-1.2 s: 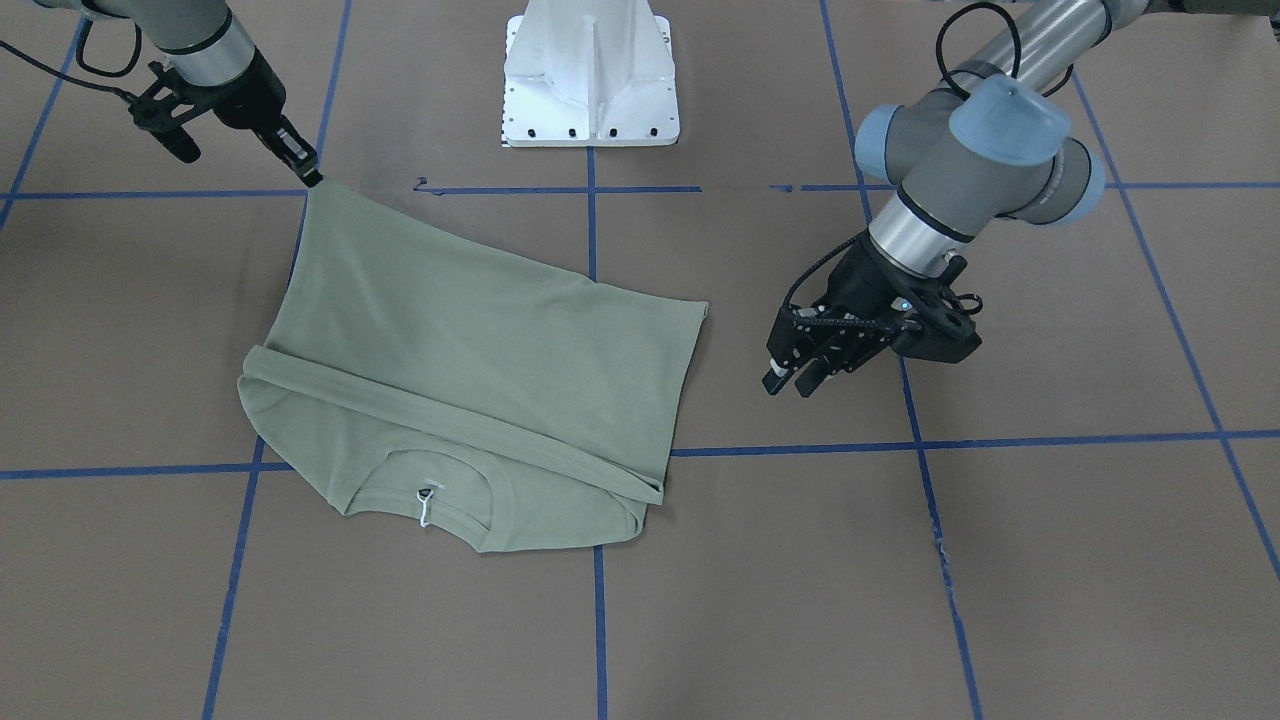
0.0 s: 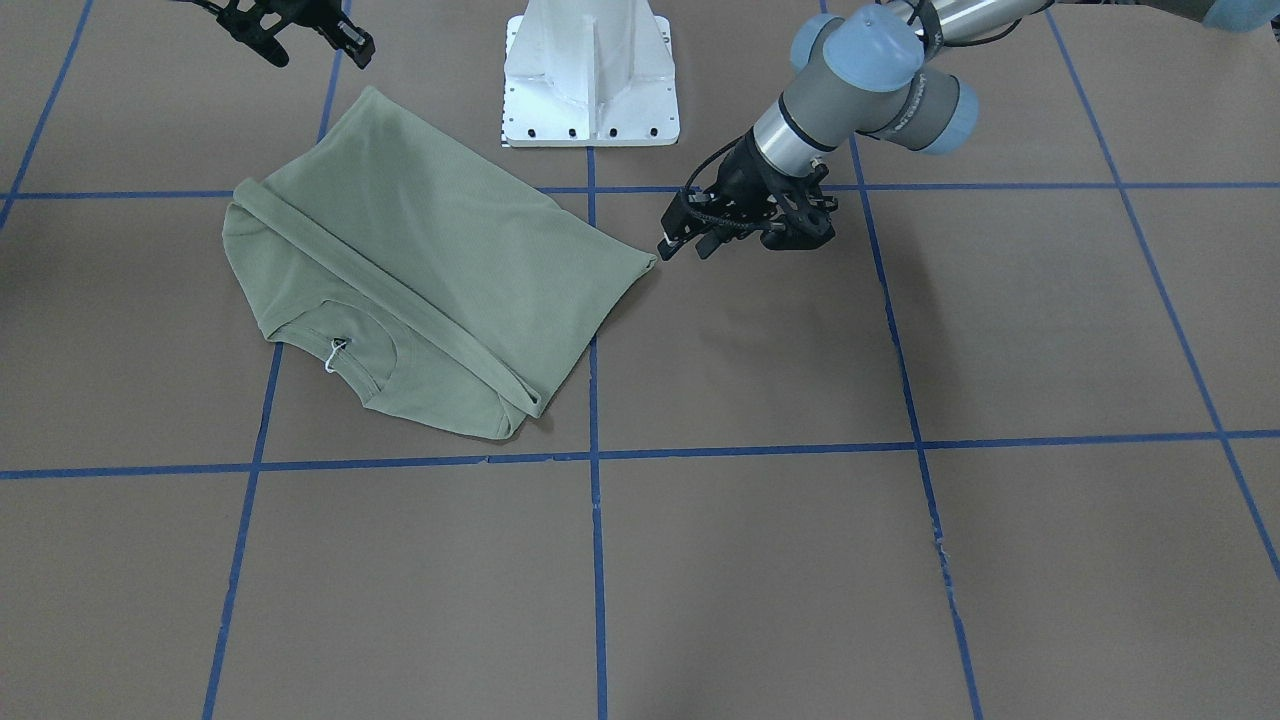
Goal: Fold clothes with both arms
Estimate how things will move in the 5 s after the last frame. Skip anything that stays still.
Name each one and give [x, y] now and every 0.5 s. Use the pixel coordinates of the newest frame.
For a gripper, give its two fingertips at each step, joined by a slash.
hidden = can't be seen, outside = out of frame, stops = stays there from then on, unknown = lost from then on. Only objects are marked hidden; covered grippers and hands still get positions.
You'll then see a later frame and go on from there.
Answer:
green T-shirt: [422, 274] [422, 274] [422, 274] [422, 274] [422, 274] [444, 286] [469, 301] [500, 327] [539, 374] [579, 421] [585, 428]
robot's left gripper: [696, 258]/[661, 258] [680, 252]/[646, 256] [671, 258]/[637, 263] [664, 260]/[635, 264] [658, 264]/[632, 267] [649, 272]/[643, 273] [684, 311]/[682, 311] [749, 391]/[747, 391] [765, 543]/[763, 543] [750, 608]/[748, 608] [757, 617]/[748, 617]
robot's right gripper: [365, 65]/[344, 50] [367, 154]/[327, 120] [367, 222]/[326, 191] [363, 231]/[322, 199] [362, 232]/[321, 200] [363, 231]/[322, 200] [364, 231]/[323, 199] [364, 233]/[322, 202] [368, 239]/[328, 209] [396, 259]/[354, 230] [438, 270]/[394, 244]

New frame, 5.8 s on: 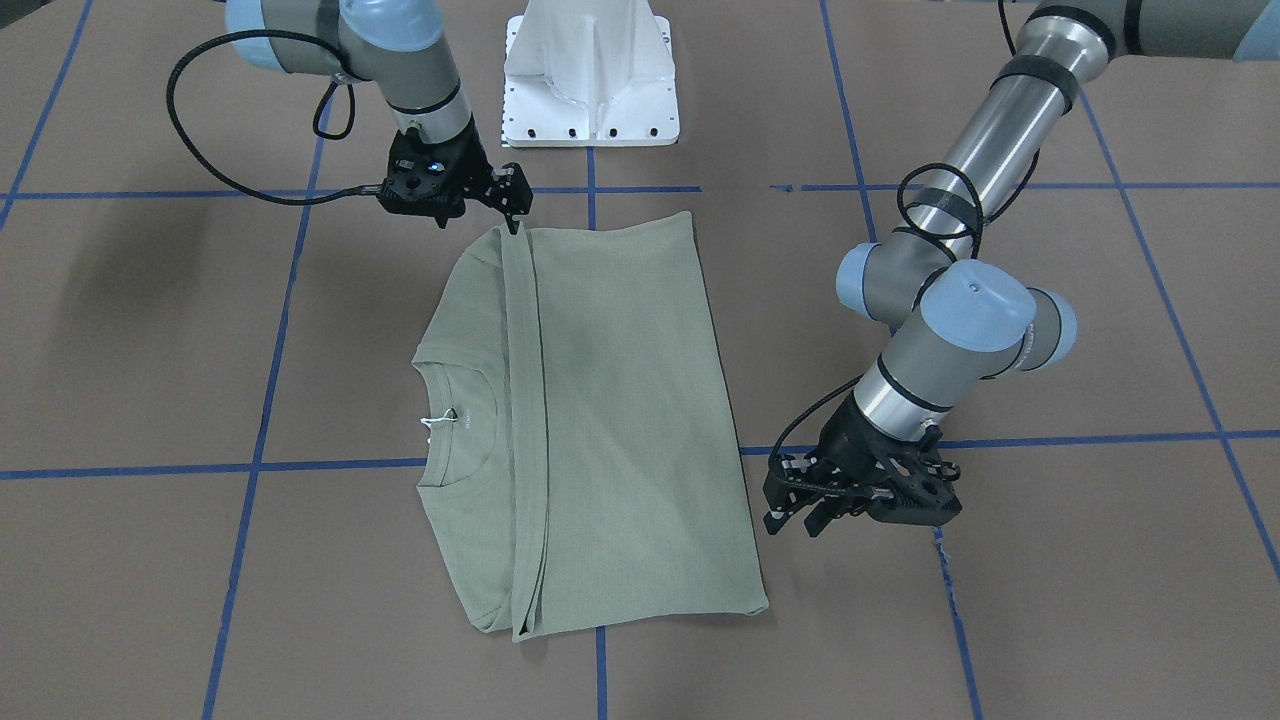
robot's left gripper: [806, 535]/[768, 532] [821, 498]/[785, 495] [833, 483]/[799, 483] [841, 476]/[807, 476] [839, 475]/[805, 475] [838, 475]/[804, 475] [834, 473]/[800, 474] [823, 468]/[790, 469] stops
robot's right gripper: [513, 232]/[449, 226] [523, 225]/[462, 239] [523, 228]/[492, 242] [531, 224]/[505, 237] [533, 224]/[507, 237] [522, 230]/[520, 231] [493, 241]/[492, 241] [451, 232]/[450, 232] [447, 222]/[443, 223] [467, 223]/[409, 235] [486, 248]/[421, 261]

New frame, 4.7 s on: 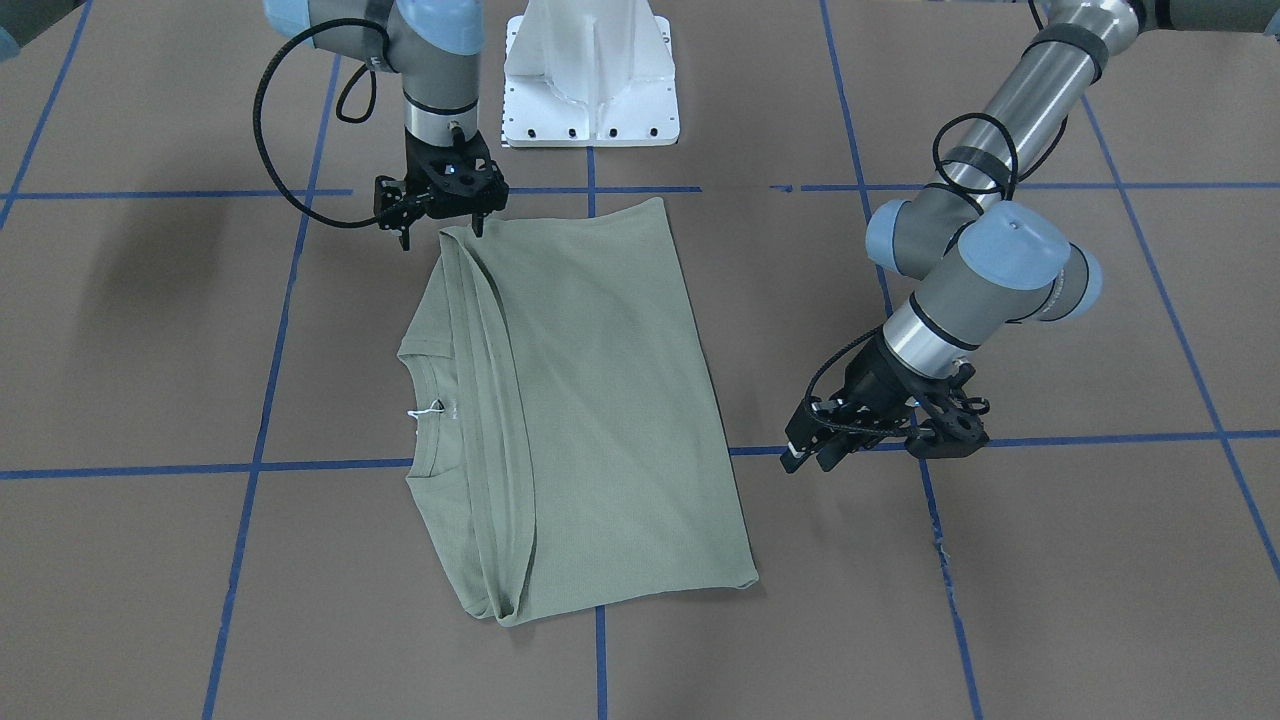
robot's right gripper: [475, 235]/[409, 247] [490, 253]/[426, 267] [498, 261]/[449, 274] [474, 267]/[470, 268] [450, 269]/[450, 269] [442, 255]/[441, 255] [465, 243]/[428, 247] [485, 238]/[421, 221] [488, 256]/[440, 227] [473, 264]/[431, 233] [479, 258]/[440, 226]

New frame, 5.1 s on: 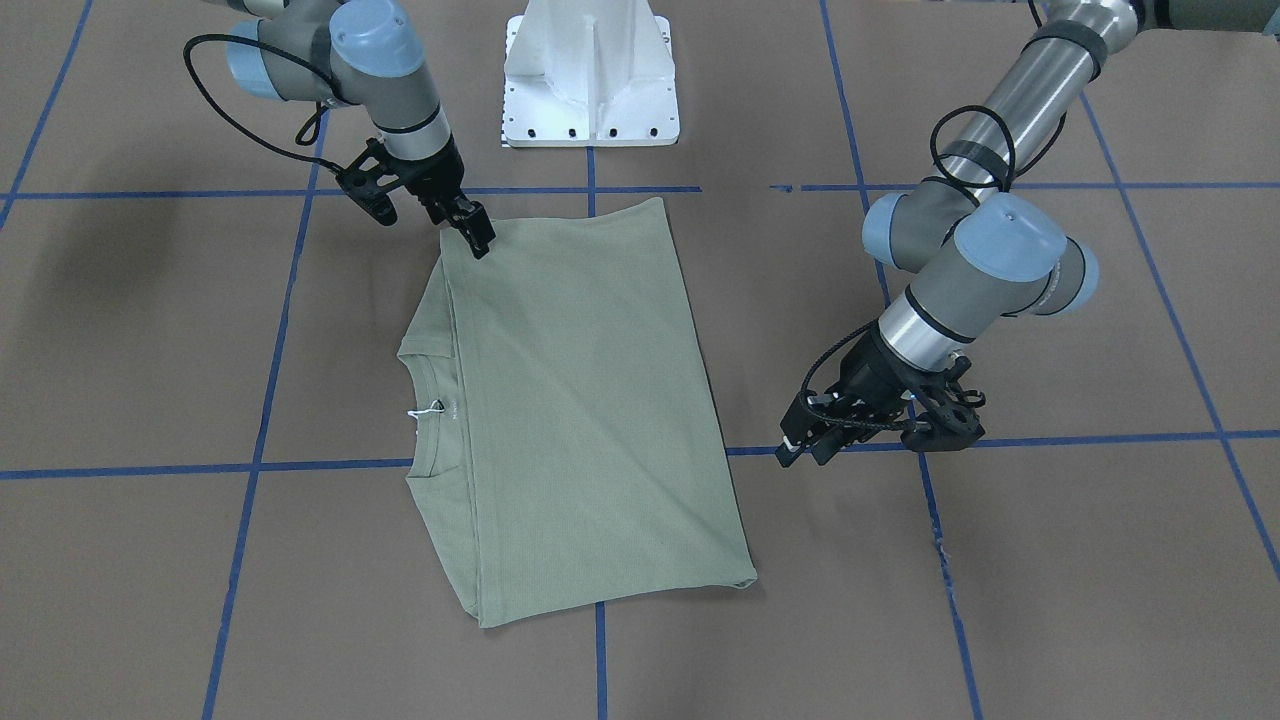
green T-shirt: [570, 414] [570, 414] [570, 412] [569, 408] [568, 403] [564, 394] [560, 386] stops
robot's left gripper: [814, 462]/[780, 463] [814, 461]/[781, 463] [815, 461]/[781, 463] [812, 459]/[778, 460] [761, 385]/[730, 385] [723, 285]/[693, 285] [715, 242]/[681, 244] [696, 217]/[663, 219] [682, 199]/[652, 200] [673, 198]/[656, 198] [663, 193]/[662, 193]
robot's right gripper: [482, 256]/[443, 225] [483, 260]/[450, 234] [476, 261]/[457, 245] [471, 250]/[468, 247] [475, 228]/[472, 226] [480, 205]/[476, 203] stops

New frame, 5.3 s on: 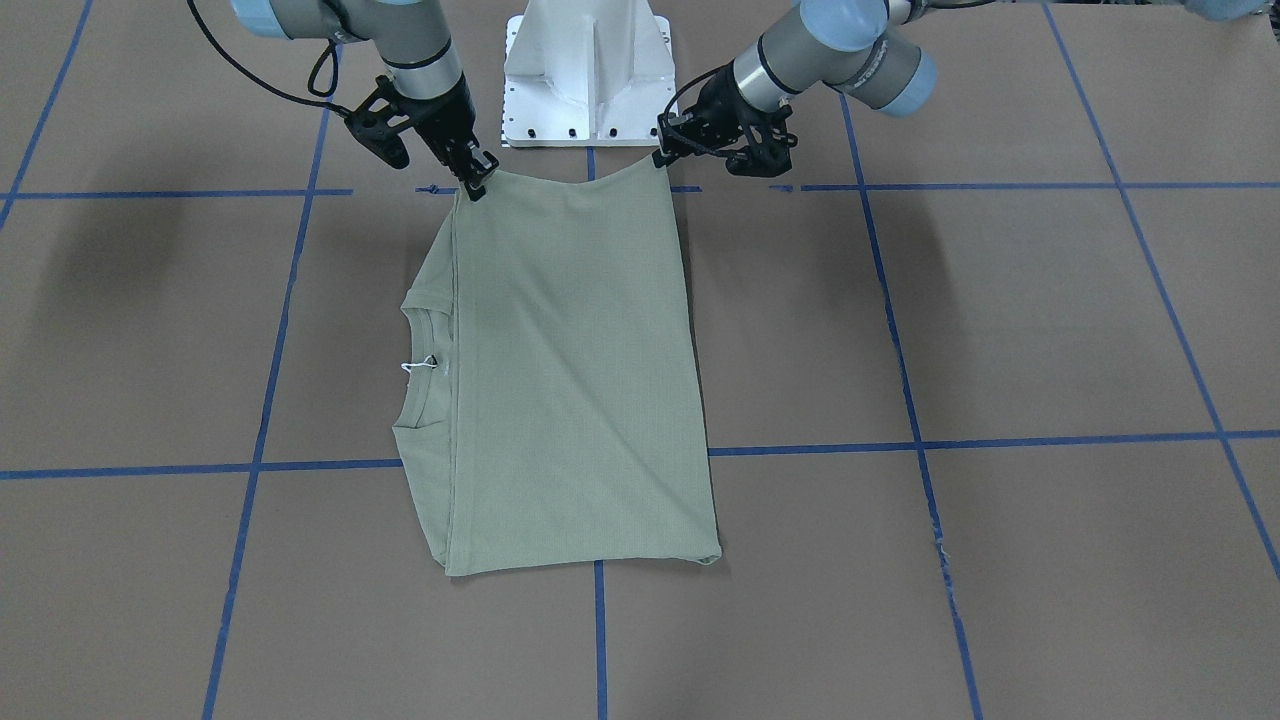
green T-shirt: [560, 380] [558, 384] [560, 413] [561, 445] [562, 461] [561, 468] stops
robot's left gripper: [655, 168]/[654, 168] [670, 193]/[668, 193] [696, 309]/[694, 310] [700, 407]/[698, 407] [723, 505]/[721, 505] [786, 555]/[749, 563] [860, 528]/[815, 525] [1093, 514]/[1040, 494] outside outside outside
robot's right gripper: [479, 199]/[476, 196] [463, 223]/[460, 221] [448, 335]/[445, 332] [469, 449]/[466, 445] [466, 515]/[462, 512] [406, 600]/[367, 583] [221, 627]/[142, 604] [4, 543]/outside outside outside outside

